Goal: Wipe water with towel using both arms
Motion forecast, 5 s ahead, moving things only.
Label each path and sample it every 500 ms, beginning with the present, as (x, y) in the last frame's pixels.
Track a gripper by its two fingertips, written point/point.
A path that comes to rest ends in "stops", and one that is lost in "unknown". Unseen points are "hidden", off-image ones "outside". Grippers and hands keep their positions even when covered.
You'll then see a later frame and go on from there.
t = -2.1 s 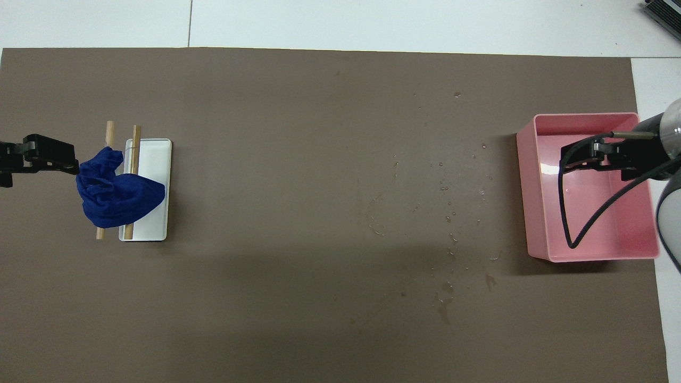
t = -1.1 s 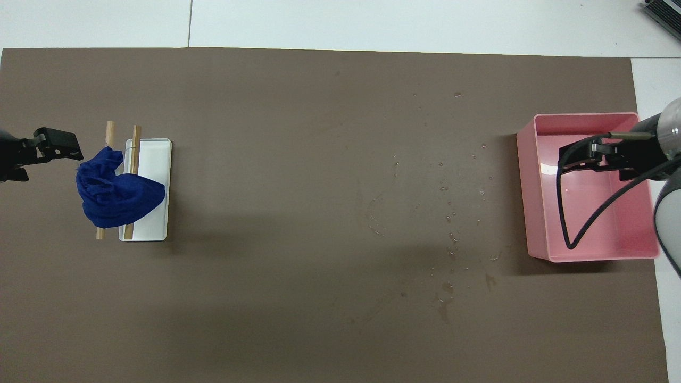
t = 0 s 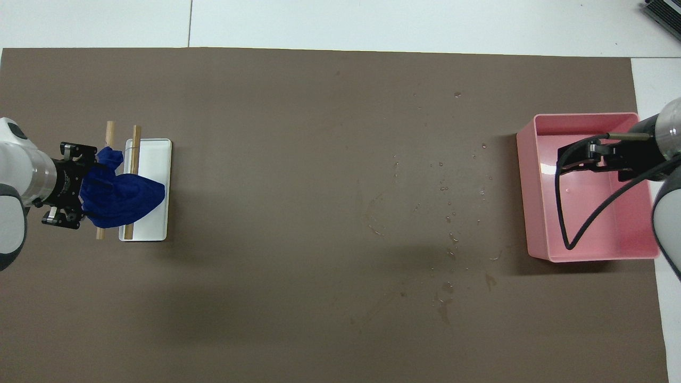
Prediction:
blue towel: (118, 191) (121, 191) (131, 181) (173, 157) (261, 161) (326, 164) (390, 179) (393, 178) (392, 175) (399, 177) (434, 147)
robot's left gripper: (96, 166)/(86, 210) (97, 175)/(91, 203) (101, 176)/(99, 187) (138, 136)/(139, 146) (251, 154)/(253, 165) (306, 149)/(311, 161) (381, 178)/(385, 190) (376, 171)/(381, 183) (371, 162)/(380, 185) (257, 100)/(288, 158) (175, 108)/(188, 167)
robot's right gripper: (619, 174)/(560, 168) (619, 174)/(560, 168) (601, 175)/(544, 164) (526, 187)/(478, 156) (438, 204)/(404, 152) (410, 212)/(389, 156) (389, 203)/(374, 146) (380, 192)/(372, 163) (388, 174)/(386, 168) (411, 162)/(411, 162) (462, 119)/(462, 119)

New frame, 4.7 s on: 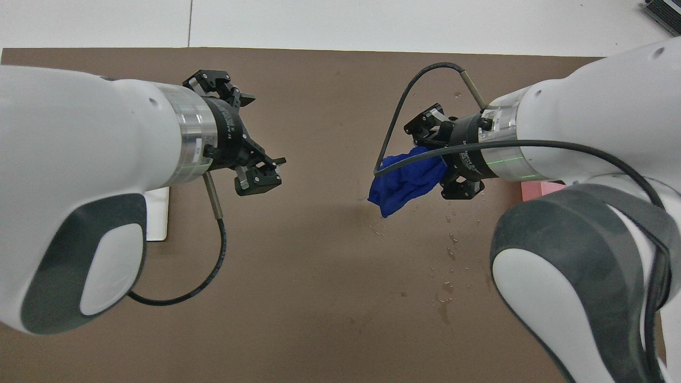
blue towel: (408, 180) (460, 116) (440, 115) (444, 141) (455, 180) (457, 224) (448, 263) (440, 292) (434, 309) (440, 310) (482, 297)
robot's left gripper: (216, 102)/(240, 160) (148, 118)/(149, 177) (93, 127)/(59, 173) (81, 151)/(25, 174) (102, 179)/(40, 186) (105, 175)/(44, 182) (103, 174)/(42, 182) (97, 176)/(36, 184) (95, 173)/(35, 182) (93, 171)/(31, 179) (92, 171)/(29, 180)
robot's right gripper: (436, 142)/(436, 142) (461, 99)/(461, 99) (440, 106)/(440, 106) (445, 152)/(445, 152) (463, 199)/(463, 199) (468, 244)/(468, 244) (457, 284)/(457, 284) (445, 322)/(445, 322) (441, 345)/(441, 345) (457, 332)/(457, 332) (504, 299)/(504, 299)

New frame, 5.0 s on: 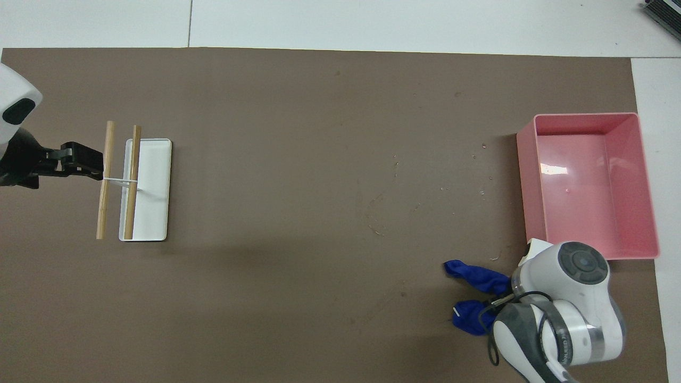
blue towel: (479, 298) (522, 292) (579, 284) (600, 229) (598, 201) (584, 207) (578, 207) stops
robot's right gripper: (501, 301)/(501, 301) (528, 291)/(528, 291) (601, 281)/(601, 281) (619, 218)/(619, 218) (600, 202)/(600, 202) (620, 195)/(592, 197) (624, 171)/(574, 169) (634, 151)/(572, 147) (650, 156)/(587, 151) (669, 180)/(604, 173) (656, 186)/(592, 180)

